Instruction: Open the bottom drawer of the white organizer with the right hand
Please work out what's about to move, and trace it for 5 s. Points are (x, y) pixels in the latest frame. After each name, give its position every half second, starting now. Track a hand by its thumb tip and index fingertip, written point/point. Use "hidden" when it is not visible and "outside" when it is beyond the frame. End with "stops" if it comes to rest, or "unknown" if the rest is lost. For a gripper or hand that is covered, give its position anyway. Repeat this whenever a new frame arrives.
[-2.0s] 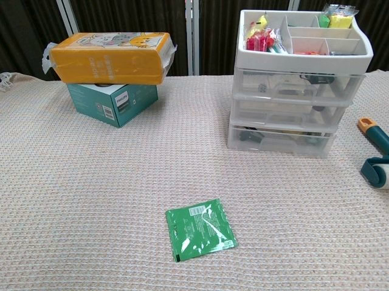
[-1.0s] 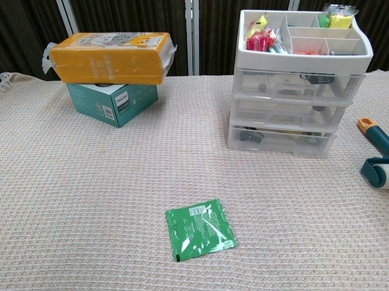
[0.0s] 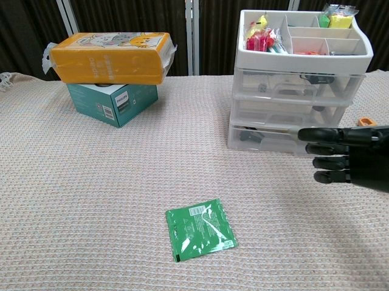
black robot hand: (299, 134)/(289, 131) (273, 146)/(270, 150) (266, 142)/(269, 150) (270, 137)/(271, 147) (266, 136)/(265, 146) (271, 133)/(269, 145) (270, 132)/(268, 144) (271, 137)/(267, 149) (269, 146)/(264, 157) (280, 158)/(275, 144) (329, 164)/(323, 127)

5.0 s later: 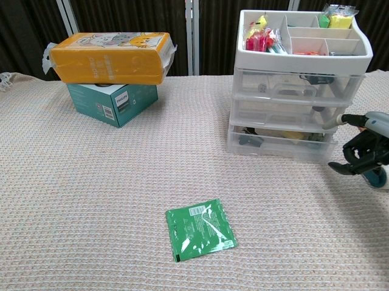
clear plastic drawer: (281, 136) (281, 136) (280, 144) (280, 159) (280, 165) stops
small translucent green block: (315, 141) (315, 141) (315, 145) (319, 164) (320, 171) (321, 173) stops
black staple remover: (250, 138) (250, 138) (248, 142) (247, 159) (246, 166) stops
yellow eraser: (292, 135) (292, 135) (292, 142) (295, 158) (295, 165) stops
black robot hand: (329, 164)/(323, 127) (320, 170)/(314, 138) (314, 179)/(308, 154) (321, 200)/(311, 174) (325, 211)/(313, 184) (330, 210)/(316, 167) (337, 188)/(324, 148) (331, 172)/(324, 146) (326, 173)/(324, 151) (326, 178)/(322, 158) (323, 180)/(323, 160)

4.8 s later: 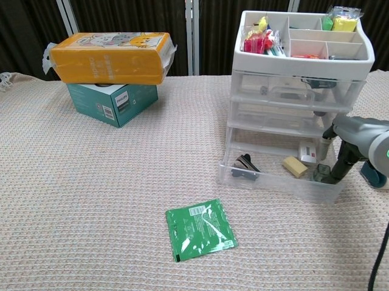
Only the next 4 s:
small translucent green block: (322, 174) (323, 175) (322, 173) (324, 165) (333, 150) hidden hidden hidden hidden
black robot hand: (323, 180)/(322, 159) (325, 179)/(326, 161) (324, 176)/(324, 164) (326, 168)/(325, 156) (335, 154)/(336, 141) outside outside outside outside

